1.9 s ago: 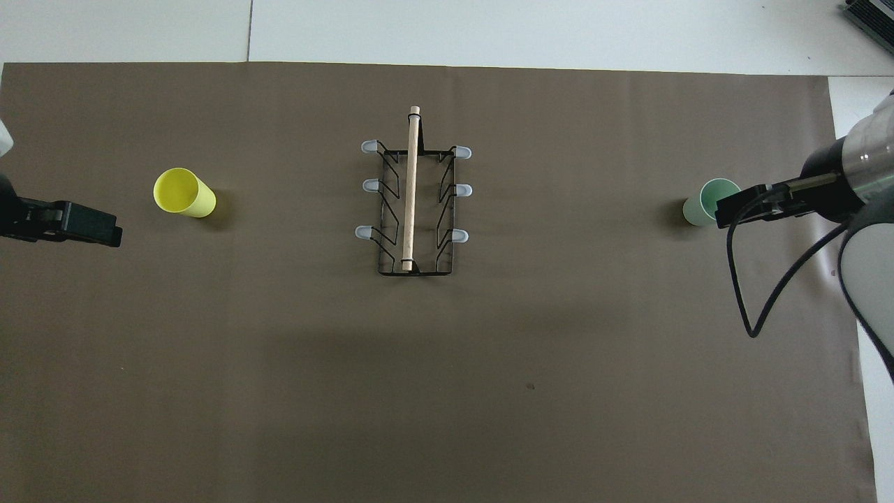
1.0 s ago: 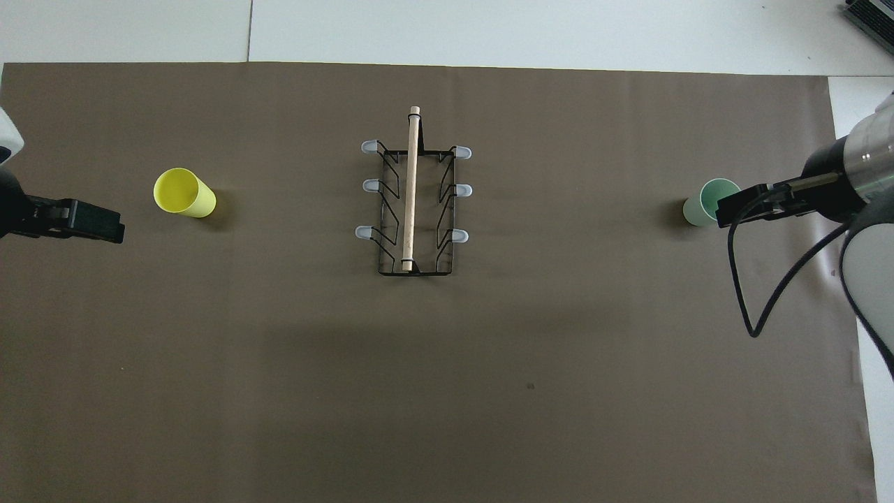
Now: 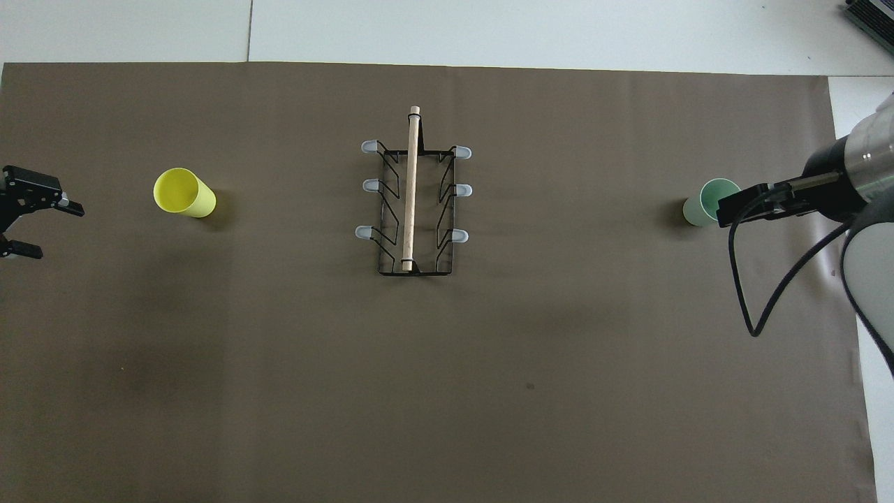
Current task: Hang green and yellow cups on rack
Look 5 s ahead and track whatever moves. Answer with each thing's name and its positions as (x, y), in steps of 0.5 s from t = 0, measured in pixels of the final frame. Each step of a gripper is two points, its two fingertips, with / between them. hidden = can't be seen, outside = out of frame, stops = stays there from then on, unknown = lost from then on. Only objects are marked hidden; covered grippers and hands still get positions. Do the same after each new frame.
robot's left gripper: (77, 212)/(38, 251) (93, 189)/(96, 243) (96, 178)/(120, 220) (106, 184)/(133, 222) (120, 189)/(149, 229) (134, 191)/(165, 229) (145, 183)/(178, 219) (156, 183)/(189, 217) (165, 180)/(199, 214) (173, 177)/(206, 210) (176, 174)/(210, 207)
robot's right gripper: (795, 207)/(724, 218) (790, 210)/(719, 221) (780, 199)/(718, 223) (770, 165)/(732, 218) (747, 159)/(734, 218) (732, 164)/(729, 221) (706, 168)/(719, 222) (671, 178)/(693, 225) (661, 185)/(682, 229) (678, 192)/(694, 236) (693, 190)/(710, 233)

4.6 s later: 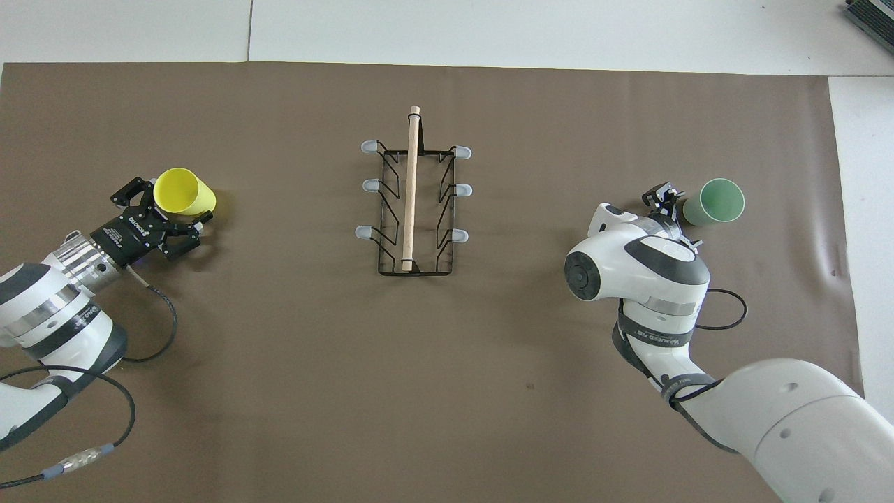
yellow cup: (184, 193) (184, 193) (184, 193) (183, 190) (175, 186) (160, 184) (144, 181) (139, 180) (136, 181) (117, 185) (98, 184)
green cup: (714, 203) (714, 203) (717, 201) (720, 202) (725, 200) (731, 190) (736, 178) (740, 179) (743, 183) (672, 217) (646, 223)
robot's left gripper: (174, 177)/(207, 210) (176, 173)/(210, 206) (179, 171)/(213, 204) (188, 173)/(213, 196) (181, 169)/(205, 195) (160, 162)/(176, 196) (145, 154)/(151, 192) (153, 157)/(150, 197) (142, 159)/(131, 199) (120, 161)/(101, 200) (103, 160)/(80, 198)
robot's right gripper: (681, 193)/(697, 237) (694, 189)/(712, 232) (700, 184)/(721, 225) (703, 181)/(724, 220) (709, 185)/(724, 212) (708, 180)/(723, 206) (716, 164)/(730, 192) (721, 160)/(729, 191) (719, 173)/(720, 207) (689, 192)/(683, 227) (642, 207)/(631, 242)

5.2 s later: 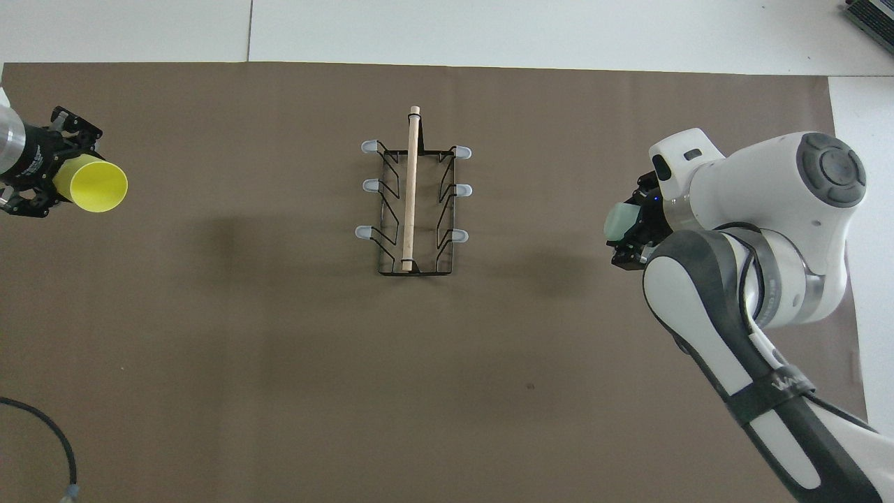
yellow cup: (91, 183) (86, 183) (73, 184) (61, 183) (50, 183) (46, 185) (46, 187) (46, 187) (48, 187) (54, 187) (60, 186)
green cup: (629, 226) (609, 224) (598, 211) (594, 199) (564, 178) (499, 184) (457, 203) (456, 219) (449, 236) stops
robot's left gripper: (97, 159)/(72, 196) (88, 160)/(60, 196) (74, 161)/(43, 195) (56, 159)/(21, 194) (34, 158)/(1, 193) (38, 160)/(6, 196) (34, 163)/(3, 200) (34, 163)/(3, 200) (34, 163)/(4, 200) (40, 163)/(12, 201) (43, 161)/(17, 200)
robot's right gripper: (623, 210)/(612, 244) (596, 208)/(584, 240) (581, 198)/(571, 231) (573, 184)/(563, 219) (547, 158)/(534, 194) (481, 159)/(460, 192) (448, 179)/(425, 210) (450, 197)/(427, 227) (438, 216)/(418, 245) (441, 218)/(421, 246) (446, 214)/(419, 254)

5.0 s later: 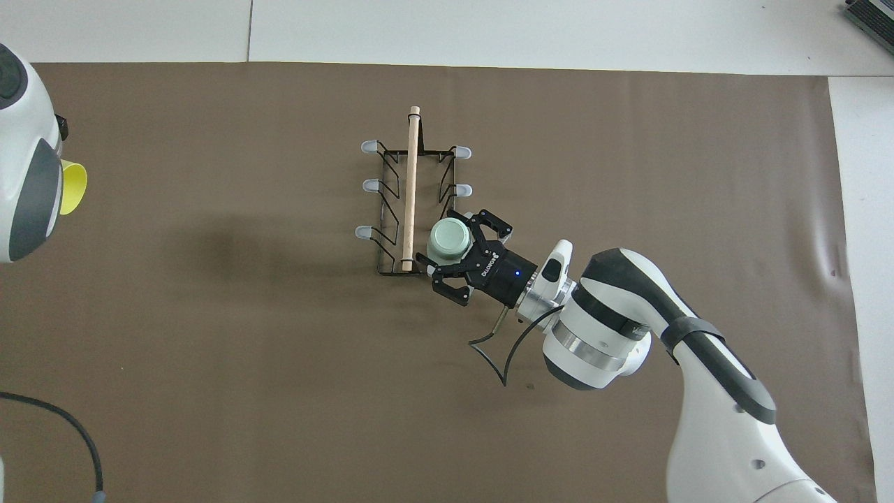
yellow cup: (60, 186) hidden hidden hidden hidden hidden hidden (314, 228) (328, 234) (338, 235) (342, 236)
robot's left gripper: (43, 161)/(16, 200) (75, 167)/(54, 208) (113, 186)/(94, 227) (150, 200)/(141, 244) (186, 201)/(184, 246) (261, 202)/(257, 245) (286, 204)/(282, 247) (306, 209)/(302, 251) (320, 216)/(315, 257) (330, 216)/(324, 257) (332, 217)/(328, 257)
robot's right gripper: (446, 215)/(419, 254) (452, 188)/(418, 233) (490, 158)/(462, 212) (530, 148)/(513, 208) (589, 161)/(586, 221) (631, 184)/(643, 244) (690, 216)/(698, 282) (713, 231)/(700, 291) (719, 242)/(679, 283) (747, 241)/(704, 277) (769, 232)/(715, 259)

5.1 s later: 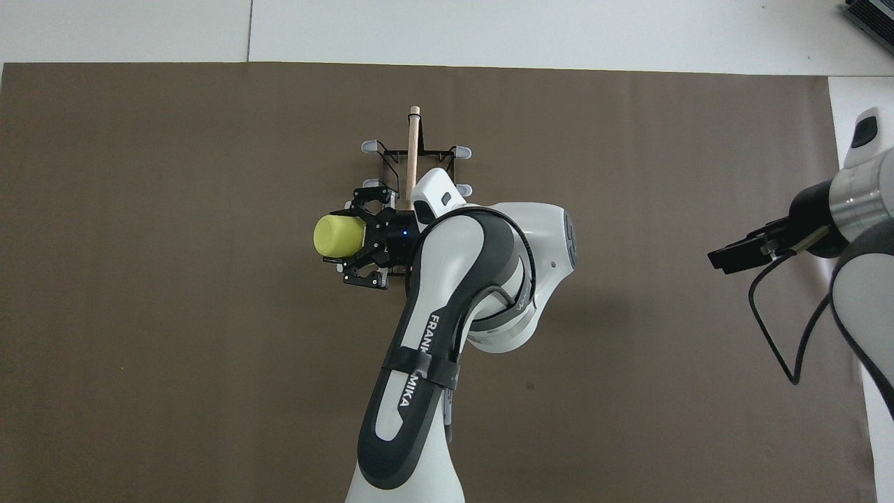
yellow cup: (342, 236) (358, 235) (362, 232) (365, 233) (365, 233) hidden hidden hidden hidden hidden (373, 236)
robot's left gripper: (333, 217)/(328, 257) (339, 208)/(332, 265) (339, 208)/(332, 266) (329, 204)/(324, 262) (323, 198)/(318, 256) (309, 199)/(305, 254) (316, 207)/(314, 261) (325, 213)/(323, 266) (343, 217)/(340, 273) (352, 211)/(349, 269) (303, 185)/(291, 245)

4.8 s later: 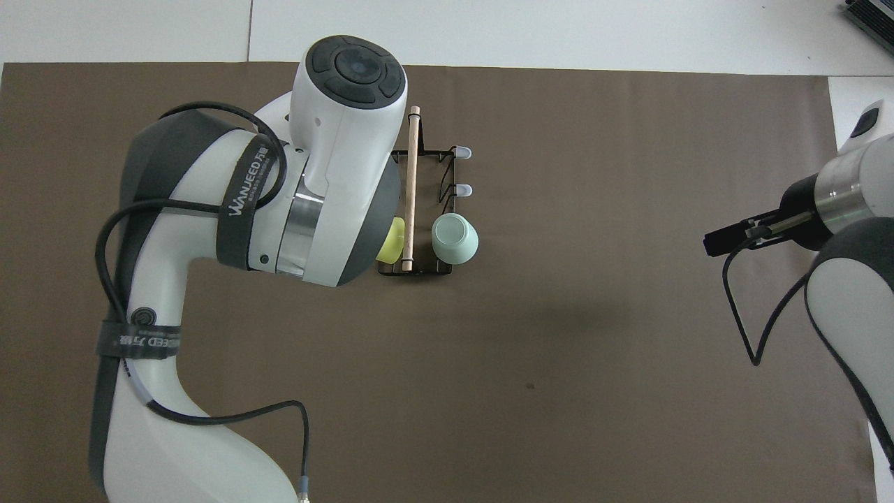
robot's left gripper: (324, 195)/(319, 255) (269, 174)/(243, 233) (186, 155)/(133, 208) (119, 158)/(51, 201) (51, 168)/outside (56, 159)/outside (97, 163)/(21, 170) (124, 225)/(47, 228) (111, 253)/(31, 257) (82, 247)/(0, 252) (104, 243)/(22, 242)
robot's right gripper: (774, 229)/(711, 246) (775, 228)/(712, 246) (777, 227)/(713, 244) (808, 227)/(740, 243) (845, 225)/(775, 238) (850, 240)/(779, 253) (863, 239)/(790, 252) (864, 239)/(791, 252) (863, 233)/(790, 246) stops

